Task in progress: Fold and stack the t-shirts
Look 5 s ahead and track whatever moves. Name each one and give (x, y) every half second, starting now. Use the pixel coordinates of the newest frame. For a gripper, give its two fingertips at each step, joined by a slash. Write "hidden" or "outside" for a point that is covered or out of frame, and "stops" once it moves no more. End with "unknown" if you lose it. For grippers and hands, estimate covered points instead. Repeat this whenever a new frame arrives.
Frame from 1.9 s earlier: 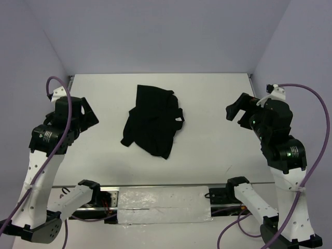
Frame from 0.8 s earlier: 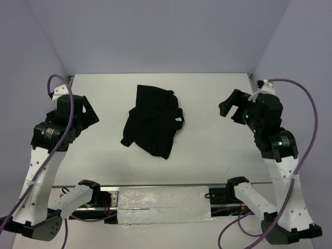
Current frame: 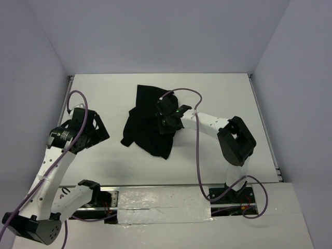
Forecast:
black t-shirt: (154, 122) (157, 120) (159, 120) (162, 120) (165, 118) (169, 116) (170, 116) (172, 104) (214, 122) (244, 146) (226, 138)
robot's left gripper: (87, 144)/(105, 136) (102, 146)/(118, 138) (122, 144)/(134, 141) (122, 144)/(129, 142) (121, 135)/(121, 135) (121, 138)/(121, 138) (120, 138)/(120, 138) (115, 105)/(115, 105) (78, 76)/(78, 76) (108, 108)/(112, 103) (145, 129)/(156, 122)
robot's right gripper: (161, 133)/(163, 133) (183, 122)/(183, 122) (201, 132)/(201, 132) (203, 130)/(203, 130) (219, 101)/(228, 106) (204, 132)/(214, 135) (203, 136)/(205, 136) (213, 109)/(213, 109) (278, 84)/(278, 84) (248, 104)/(248, 104) (211, 95)/(211, 95)

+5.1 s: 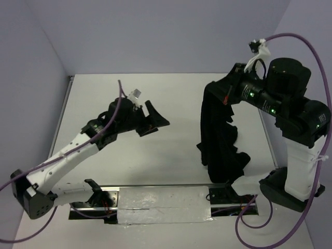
black t-shirt: (222, 136) (204, 136) (194, 143) (195, 143) (195, 142) (189, 133) (175, 106) (157, 116) (182, 123) (174, 127) (166, 122)
robot's left gripper: (158, 129)/(169, 122) (162, 144)/(175, 133) (148, 160)/(160, 149) (164, 169)/(172, 162) (170, 164)/(170, 164) (153, 135)/(153, 135) (92, 65)/(92, 65) (69, 71)/(69, 71) (74, 82)/(74, 82) (76, 75)/(76, 75) (98, 81)/(99, 81)
robot's right gripper: (209, 86)/(209, 86) (219, 82)/(219, 82) (209, 111)/(209, 111) (213, 109)/(213, 109) (210, 110)/(210, 110) (218, 100)/(218, 100) (263, 64)/(263, 64) (247, 87)/(247, 87) (295, 102)/(295, 102) (268, 76)/(268, 76) (205, 67)/(205, 67)

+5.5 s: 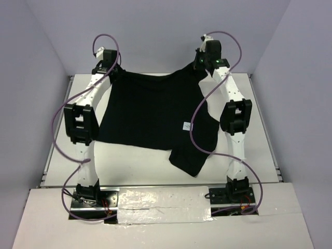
black t-shirt: (158, 117) (157, 116) (157, 125) (157, 126) (157, 126) (157, 126) (157, 126) (158, 122) (160, 117) (161, 119) (161, 122)
robot's left gripper: (120, 73)/(120, 73) (107, 79)/(108, 79) (106, 95)/(106, 95) (106, 102)/(106, 102) (105, 103)/(105, 103) (106, 100)/(106, 100) (107, 101)/(107, 101) (108, 101)/(108, 101) (100, 86)/(100, 86) (103, 92)/(103, 92) (103, 93)/(103, 93)
robot's right gripper: (192, 64)/(192, 64) (187, 62)/(187, 62) (178, 88)/(178, 88) (180, 101)/(185, 103) (191, 76)/(196, 78) (186, 91)/(189, 91) (188, 95)/(191, 96) (193, 92)/(193, 92) (201, 76)/(201, 76) (197, 89)/(197, 89) (195, 91)/(197, 92)

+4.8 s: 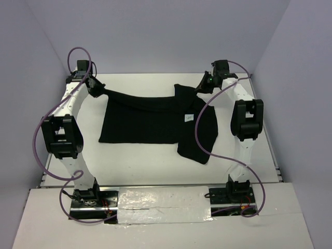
black t-shirt: (161, 122) (161, 122) (161, 122) (161, 121) (159, 111) (168, 94) (176, 111) (170, 127) (157, 126) (157, 123) (155, 123)
robot's left gripper: (103, 92)/(103, 92) (104, 93)/(104, 93) (104, 93)/(104, 93) (104, 93)/(104, 93) (96, 71)/(96, 71) (73, 42)/(73, 41) (63, 50)/(63, 50) (82, 64)/(82, 64) (99, 83)/(99, 83) (106, 85)/(106, 85) (103, 82)/(103, 82)
robot's right gripper: (195, 91)/(196, 91) (194, 88)/(199, 90) (194, 88)/(197, 90) (194, 93)/(194, 93) (215, 57)/(215, 57) (263, 31)/(263, 31) (308, 50)/(308, 50) (263, 36)/(263, 36) (212, 53)/(212, 53) (197, 60)/(197, 60) (202, 64)/(202, 64)

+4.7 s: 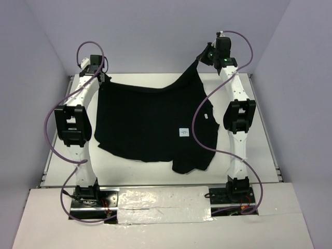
black t-shirt: (157, 123) (154, 122) (154, 124) (154, 126) (154, 127) stops
robot's left gripper: (105, 84)/(105, 84) (104, 88)/(105, 88) (107, 99)/(107, 99) (104, 96)/(104, 96) (102, 101)/(103, 101) (102, 105)/(102, 104) (102, 105)/(102, 105) (101, 104)/(101, 104) (91, 105)/(98, 97) (100, 98)/(112, 90) (111, 104)/(122, 96)
robot's right gripper: (198, 58)/(198, 58) (203, 75)/(203, 75) (205, 86)/(205, 86) (205, 95)/(205, 95) (206, 94)/(206, 94) (205, 108)/(205, 108) (204, 109)/(204, 109) (203, 108)/(203, 108) (204, 101)/(208, 107) (187, 105)/(194, 108) (182, 118)/(189, 121)

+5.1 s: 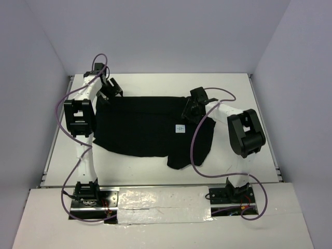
robot's right gripper: (182, 118)/(188, 122) (182, 117)/(182, 117) (179, 113)/(179, 113) (175, 118)/(180, 123) (189, 119)/(194, 121) (185, 126)/(189, 128) (185, 127)/(190, 130) (189, 129)/(189, 129) (191, 128)/(191, 128) (198, 128)/(198, 128) (202, 108)/(208, 110)

